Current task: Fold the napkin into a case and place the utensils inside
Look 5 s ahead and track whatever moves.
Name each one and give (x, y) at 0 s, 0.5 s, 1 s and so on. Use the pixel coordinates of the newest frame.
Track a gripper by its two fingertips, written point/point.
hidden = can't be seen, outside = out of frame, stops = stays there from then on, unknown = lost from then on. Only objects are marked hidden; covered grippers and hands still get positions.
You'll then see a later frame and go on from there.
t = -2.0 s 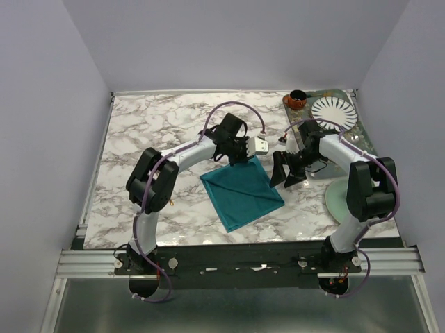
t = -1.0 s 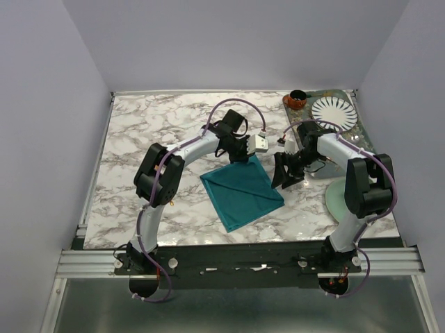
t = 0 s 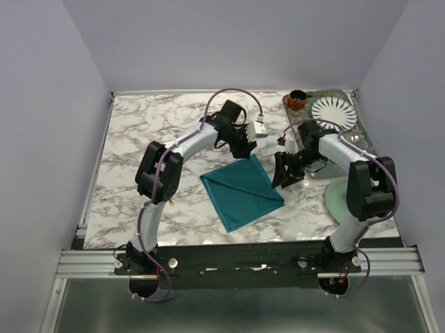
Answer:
robot's left gripper: (246, 147)/(248, 157) (211, 158)/(213, 160) (214, 177)/(216, 177) (219, 174)/(221, 173) (221, 174)/(222, 173) (221, 174)/(222, 174) (220, 175)/(224, 174) (229, 186)/(233, 186) (227, 187)/(232, 185) (225, 184)/(231, 181) (218, 182)/(224, 178)
robot's right gripper: (272, 186)/(281, 187) (266, 183)/(272, 183) (254, 185)/(259, 184) (251, 191)/(257, 192) (253, 196)/(258, 199) (249, 188)/(253, 196) stops

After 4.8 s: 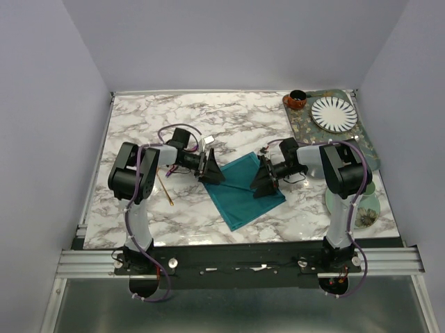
robot's left gripper: (219, 182)/(225, 179) (218, 182)/(224, 177) (218, 182)/(224, 177) (215, 181)/(221, 175) (215, 181)/(220, 175) (214, 180)/(220, 175) (236, 175)/(244, 175) (236, 178)/(245, 175) (230, 167)/(237, 168) (216, 171)/(219, 173) (202, 194)/(207, 198)
robot's right gripper: (251, 187)/(254, 196) (247, 187)/(253, 195) (231, 183)/(238, 191) (237, 187)/(244, 195) (250, 189)/(256, 197) (256, 189)/(261, 198) (264, 190)/(271, 198) (269, 192)/(278, 202) (271, 185)/(279, 192) (276, 181)/(285, 184) (277, 176)/(286, 178)

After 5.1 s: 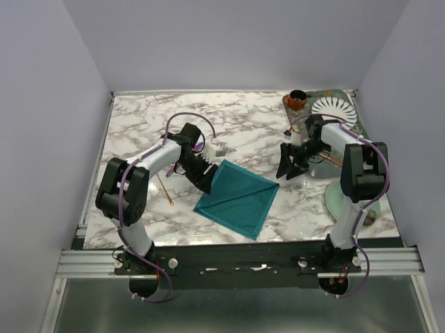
teal cloth napkin: (238, 199) (238, 199) (237, 200) (229, 213) (229, 213) (229, 213) (228, 213) (225, 216) stops
robot's left gripper: (203, 185)/(210, 192) (248, 156)/(248, 165) (248, 171)/(248, 177) (232, 181)/(232, 189) (247, 175)/(247, 181) (247, 185)/(246, 188) (246, 188)/(246, 188) (243, 190)/(243, 190) stops
robot's right gripper: (277, 177)/(286, 179) (279, 180)/(288, 184) (280, 182)/(290, 187) (279, 177)/(287, 183) (274, 176)/(282, 182) (271, 180)/(279, 185) (261, 179)/(271, 186) (252, 179)/(261, 188) (249, 181)/(256, 188) (249, 185)/(255, 190) (252, 189)/(255, 191)

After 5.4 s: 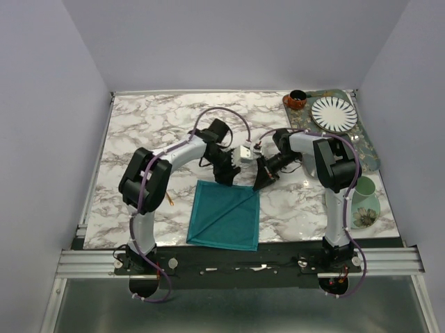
robot's left gripper: (231, 174)/(232, 185) (200, 165)/(205, 176) (205, 166)/(207, 179) (213, 170)/(213, 183) (215, 179)/(214, 189) (208, 185)/(208, 190) (204, 185)/(204, 189) (203, 184)/(203, 184) (204, 174)/(204, 177) stops

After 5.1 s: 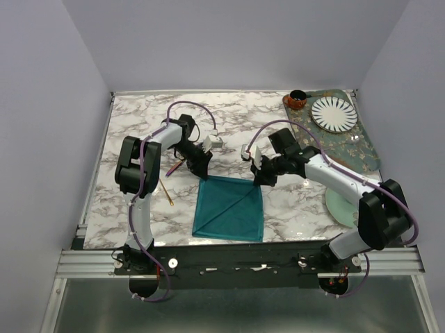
teal cloth napkin: (229, 209) (230, 209) (231, 209) (233, 207) (240, 181) (245, 110) (246, 158) (243, 167) (241, 176) stops
robot's left gripper: (206, 175)/(207, 179) (208, 169)/(210, 178) (209, 178)/(209, 180) (210, 174)/(210, 174) (211, 152)/(211, 152) (213, 103)/(213, 103) (214, 173)/(214, 173) (213, 191)/(213, 191) (203, 157)/(207, 164) (213, 145)/(215, 145) (214, 150)/(214, 150)
robot's right gripper: (254, 183)/(254, 183) (254, 183)/(254, 183) (254, 185)/(254, 185) (257, 184)/(257, 184) (266, 160)/(266, 160) (273, 109)/(273, 109) (270, 175)/(270, 175) (269, 194)/(269, 193) (270, 189)/(273, 173) (269, 185)/(276, 177) (270, 189)/(277, 185)

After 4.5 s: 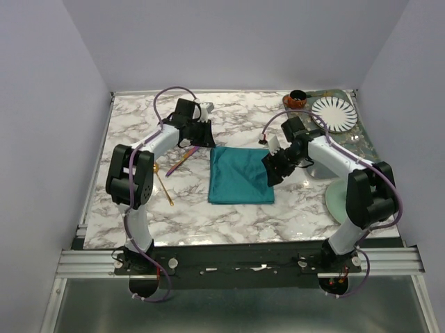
teal cloth napkin: (241, 176) (241, 176) (238, 176) (238, 176) (238, 176) (238, 177) (239, 177) (238, 176) (241, 186) (240, 184) (239, 189)
robot's left gripper: (213, 145)/(215, 145) (214, 150)/(214, 150) (206, 154)/(213, 154) (207, 185)/(210, 191) (208, 196)/(208, 204) (211, 201)/(211, 203) (211, 167)/(213, 173) (206, 162)/(208, 164) (201, 185)/(204, 189) (199, 174)/(200, 176) (197, 205)/(197, 206)
robot's right gripper: (269, 185)/(276, 178) (270, 189)/(277, 185) (270, 194)/(278, 190) (272, 191)/(282, 192) (269, 193)/(278, 195) (267, 194)/(274, 197) (274, 193)/(274, 193) (276, 188)/(276, 188) (281, 189)/(281, 189) (280, 182)/(280, 182) (273, 176)/(275, 172)

